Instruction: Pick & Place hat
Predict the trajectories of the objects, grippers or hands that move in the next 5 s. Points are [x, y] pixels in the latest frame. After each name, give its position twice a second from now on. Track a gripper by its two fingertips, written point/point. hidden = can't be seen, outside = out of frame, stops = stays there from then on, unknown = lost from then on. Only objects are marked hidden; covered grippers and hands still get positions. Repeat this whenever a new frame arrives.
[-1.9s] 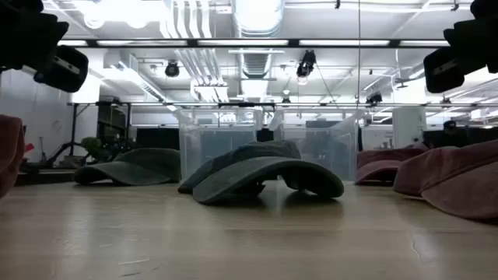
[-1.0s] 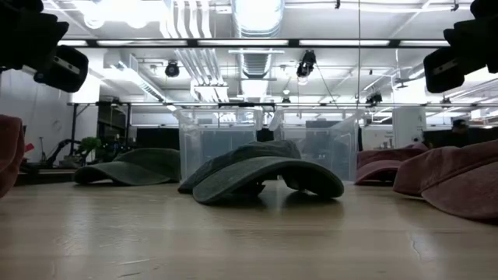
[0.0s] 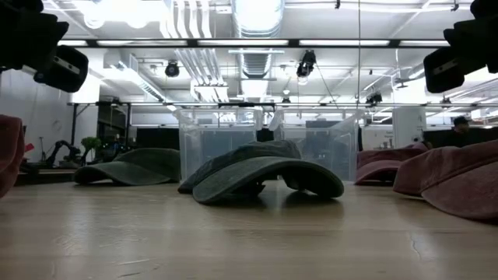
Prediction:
robot's left gripper: [62, 25]/[55, 20] [62, 25]/[55, 20] [62, 25]/[55, 20] [66, 26]/[60, 22] [72, 26]/[66, 21] stops
robot's right gripper: [455, 28]/[449, 32] [455, 20]/[448, 25] outside/[449, 0] outside outside [442, 50]/[441, 53] [447, 81]/[445, 82] [440, 83]/[434, 85] [443, 134]/[435, 127] [425, 150]/[424, 139] [398, 155]/[403, 145]

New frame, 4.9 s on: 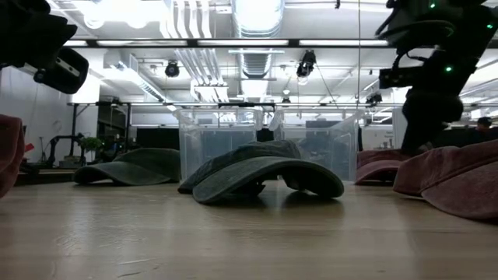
robot's left gripper: [71, 25]/[66, 20] [71, 25]/[66, 20] [71, 25]/[66, 19] [71, 26]/[66, 21] [71, 27]/[66, 22] [71, 28]/[66, 23] [77, 38]/[72, 33] stops
robot's right gripper: [401, 154]/[405, 145] [394, 166]/[398, 155] [402, 188]/[404, 170] [392, 182]/[396, 166] [390, 183]/[391, 169] [391, 171]/[391, 159] [395, 190]/[390, 171] [385, 182]/[382, 161] [395, 180]/[394, 156] [399, 179]/[401, 156] [410, 181]/[412, 166]

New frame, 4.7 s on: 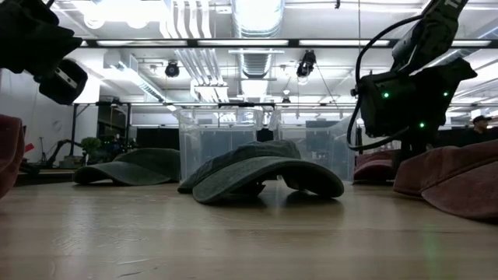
maroon baseball cap: [391, 165] [393, 163] [394, 161] [401, 148] [394, 127] [372, 86] [353, 45] [331, 27] [331, 4] [324, 12] [313, 49]
robot's right gripper: [401, 180]/[403, 157] [414, 180]/[416, 172] [436, 154]/[437, 153] [450, 120]/[450, 120] [435, 103]/[435, 103] [409, 62]/[409, 62] [394, 30]/[394, 30] outside outside outside [348, 31]/[348, 31]

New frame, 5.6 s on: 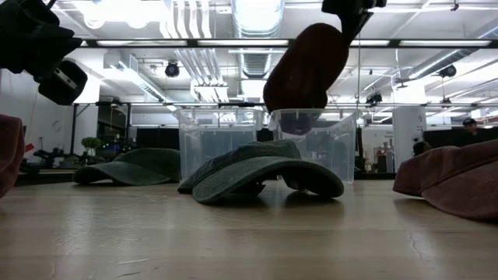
maroon baseball cap: [305, 79] [303, 81] [319, 81] [324, 98] [318, 101] [312, 106] [314, 126] [319, 149] stops
robot's right gripper: [345, 47]/[346, 47] [342, 48]/[343, 48] [358, 51]/[358, 51] [363, 66]/[364, 66] [354, 68]/[355, 68] [350, 69]/[352, 69] [339, 83]/[345, 82] [338, 71]/[340, 70] outside outside outside

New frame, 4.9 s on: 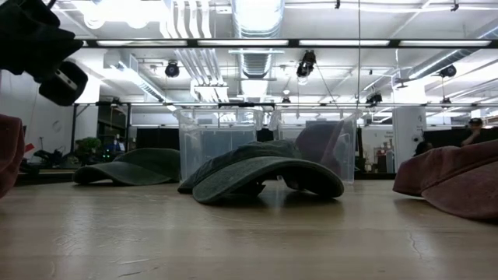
maroon baseball cap: [462, 180] [462, 180] [462, 180] [462, 180] [462, 180] [459, 178] [451, 172] [424, 75] hidden hidden hidden
robot's right gripper: outside outside outside outside outside outside outside [454, 48]/[454, 49] outside outside outside

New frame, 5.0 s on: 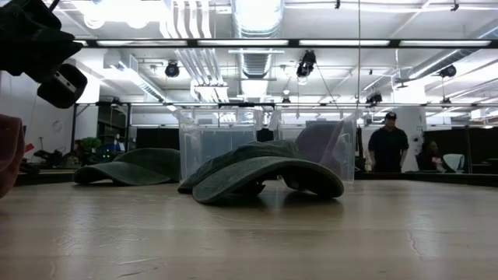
maroon baseball cap: hidden hidden [327, 0] [325, 42] [307, 80] [310, 89] [311, 94] [314, 104] [315, 114] [314, 115] [316, 123]
robot's right gripper: outside outside outside [344, 27]/[344, 27] [324, 65]/[324, 65] [328, 83]/[328, 83] [325, 79]/[325, 79] [325, 89]/[325, 89] [326, 92]/[326, 92] [323, 94]/[323, 94] [323, 95]/[322, 94]

